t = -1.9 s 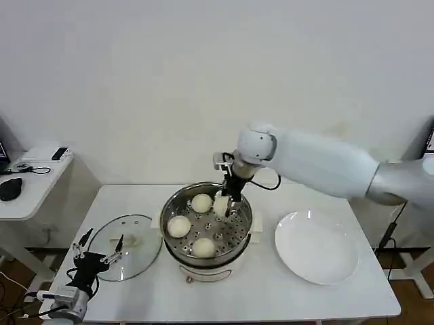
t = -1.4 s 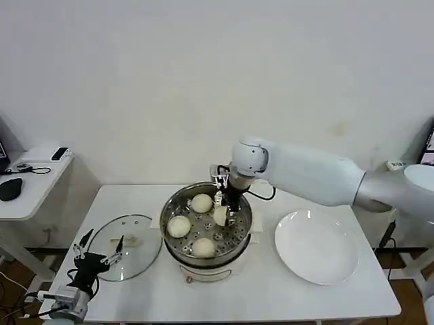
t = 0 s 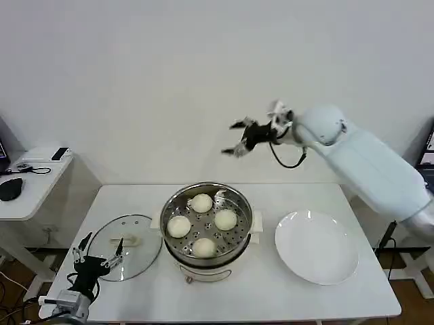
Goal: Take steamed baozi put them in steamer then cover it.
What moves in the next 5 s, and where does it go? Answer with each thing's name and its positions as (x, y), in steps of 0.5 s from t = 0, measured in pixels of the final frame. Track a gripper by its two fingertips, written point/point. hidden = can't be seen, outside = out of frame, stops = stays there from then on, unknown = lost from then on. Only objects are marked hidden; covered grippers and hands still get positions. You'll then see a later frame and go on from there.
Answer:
robot's left gripper: (96, 231)/(123, 236) (94, 231)/(122, 236) (94, 228)/(122, 234) (98, 228)/(118, 240) (115, 236)/(126, 251) (114, 234)/(123, 249) (116, 226)/(124, 241) (119, 222)/(126, 236) (120, 218)/(128, 232) (120, 218)/(128, 231) (124, 227)/(125, 228)
robot's right gripper: (217, 154)/(224, 133) (261, 128)/(280, 114) (296, 169)/(318, 165) (308, 190)/(331, 190) (314, 195)/(337, 195) (317, 199)/(341, 200) (324, 202)/(348, 204) (328, 204)/(352, 207) (329, 207)/(353, 210) stops

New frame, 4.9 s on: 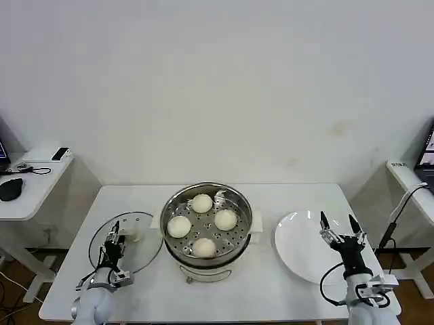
glass lid with cream handle: (126, 244) (126, 243) (114, 242) (98, 235) (108, 217) (138, 207) (170, 209) (189, 211) (197, 214) (203, 217) (204, 218)
robot's left gripper: (124, 226)/(125, 228) (125, 228)/(125, 228) (116, 225)/(116, 225) (96, 218)/(96, 218) (100, 195)/(100, 195) (133, 185)/(133, 185) (167, 187)/(167, 187) (187, 189)/(187, 189) (198, 192)/(198, 192) (203, 195)/(203, 195) (207, 197)/(207, 197)

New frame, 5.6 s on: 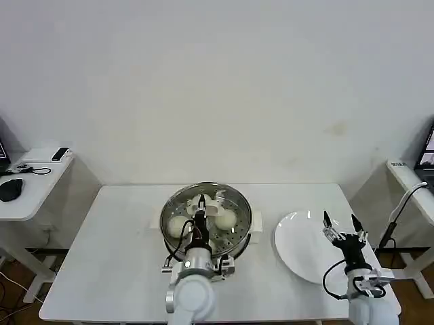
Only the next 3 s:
robot's left gripper: (207, 197)/(207, 199) (206, 191)/(210, 209) (204, 192)/(208, 210) (199, 193)/(204, 211) (170, 185)/(185, 204) (132, 208)/(156, 220) (116, 235)/(141, 242)
robot's right gripper: (330, 209)/(353, 212) (330, 209)/(353, 212) (329, 209)/(353, 212) (329, 209)/(353, 211) (320, 211)/(343, 212) (301, 216)/(324, 215) (294, 223)/(316, 220)

